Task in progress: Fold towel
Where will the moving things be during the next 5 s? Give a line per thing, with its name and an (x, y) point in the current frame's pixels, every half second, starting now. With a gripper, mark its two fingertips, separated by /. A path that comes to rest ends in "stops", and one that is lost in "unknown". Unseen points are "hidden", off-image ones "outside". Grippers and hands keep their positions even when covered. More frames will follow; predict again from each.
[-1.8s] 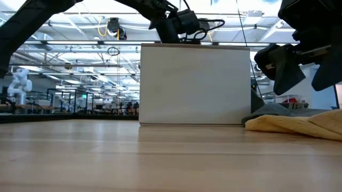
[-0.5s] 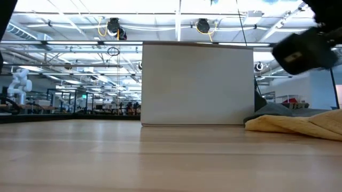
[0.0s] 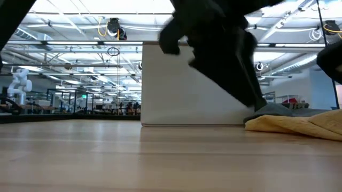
yellow towel: (313, 125) (312, 126) (311, 126) (310, 125) (309, 122) (301, 112) (292, 103) (286, 98) (288, 107) (290, 116) (291, 122)
robot's left gripper: (258, 94)/(252, 99) outside outside outside (288, 102)/(305, 112) (222, 61)/(226, 69) (173, 85)/(170, 97) (188, 105)/(190, 119) (207, 110)/(209, 124) (210, 136)/(202, 150) (250, 122)/(242, 133)
robot's right gripper: outside outside outside outside outside (285, 50)/(284, 50) (237, 38)/(237, 38) (272, 60)/(254, 58) (297, 76)/(268, 74) (315, 84)/(283, 81) (314, 82)/(283, 80)

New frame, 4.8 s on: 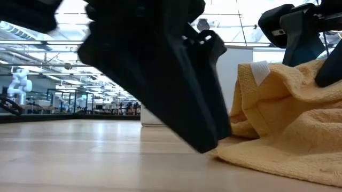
yellow towel: (291, 122) (292, 122) (292, 122) (292, 121) (290, 119) (289, 117) (292, 114) (293, 112) (293, 107) (289, 105) (285, 102)
robot's left gripper: (229, 135)/(213, 148) (258, 118)/(252, 125) (252, 156)/(244, 171) (241, 157)/(239, 163) (224, 167)/(224, 168) (224, 178)/(224, 179) (271, 163)/(272, 163) (276, 159)/(277, 160) (302, 138)/(304, 138) (302, 130)/(304, 131) (264, 144)/(264, 144)
robot's right gripper: (315, 83)/(283, 80) (314, 82)/(282, 79) (312, 82)/(281, 79) (311, 83)/(280, 79) (302, 5)/(271, 16) outside outside outside outside outside outside

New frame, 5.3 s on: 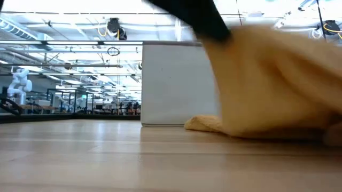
yellow towel: (275, 85) (271, 72) (252, 75) (230, 81) (216, 84) (207, 87) (201, 89) (197, 89) (194, 88) (192, 88) (190, 88)
robot's left gripper: (232, 48)/(232, 48) outside outside outside outside outside outside outside outside outside outside
robot's right gripper: outside outside outside (281, 79)/(254, 75) (231, 107)/(224, 98) (262, 61)/(262, 61) outside (285, 131)/(252, 117) (257, 113)/(256, 112) (279, 109)/(250, 102) (256, 148)/(247, 143)

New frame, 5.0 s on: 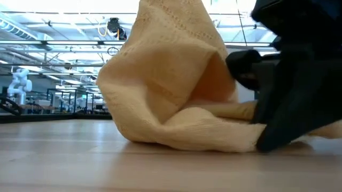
yellow towel: (190, 88) (254, 61) (238, 67) (239, 62) (240, 56) (230, 59) (206, 73) (181, 87) (165, 103) (163, 115) (162, 115)
robot's left gripper: outside outside outside outside outside outside outside outside outside (46, 38)/(17, 35) (57, 1)/outside
robot's right gripper: (256, 148)/(247, 143) outside outside outside outside outside outside outside outside outside (250, 62)/(239, 48)

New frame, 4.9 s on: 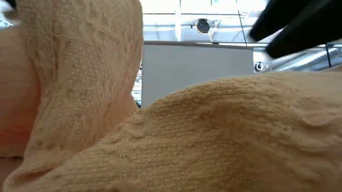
yellow towel: (163, 115) (160, 115) (160, 115) (159, 117) (158, 119) (167, 120) (187, 121) (188, 129) (189, 136) (190, 141) (190, 141)
robot's left gripper: (66, 21)/(48, 19) outside outside outside (112, 130)/(72, 134) (193, 125)/(178, 126) (213, 109)/(203, 109) (209, 35)/(201, 32) outside outside outside
robot's right gripper: (271, 50)/(256, 37) (194, 44)/(169, 37) outside (182, 62)/(143, 69) (191, 17)/(166, 27) (193, 34)/(176, 42) (200, 5)/(185, 11) outside outside outside outside

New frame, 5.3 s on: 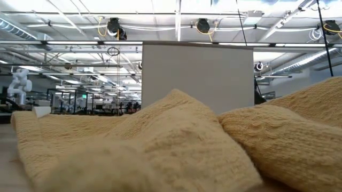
robot's left gripper: outside outside outside (106, 17)/(106, 15) (97, 50)/(95, 47) (102, 70)/(98, 67) (112, 107)/(110, 106) (125, 113)/(124, 112) (131, 123)/(131, 122) (123, 126)/(124, 125) (127, 124)/(128, 121)
robot's right gripper: outside outside outside outside/(285, 9) (280, 16)/(272, 26) (272, 29)/(261, 40) (259, 40)/(249, 49) stops

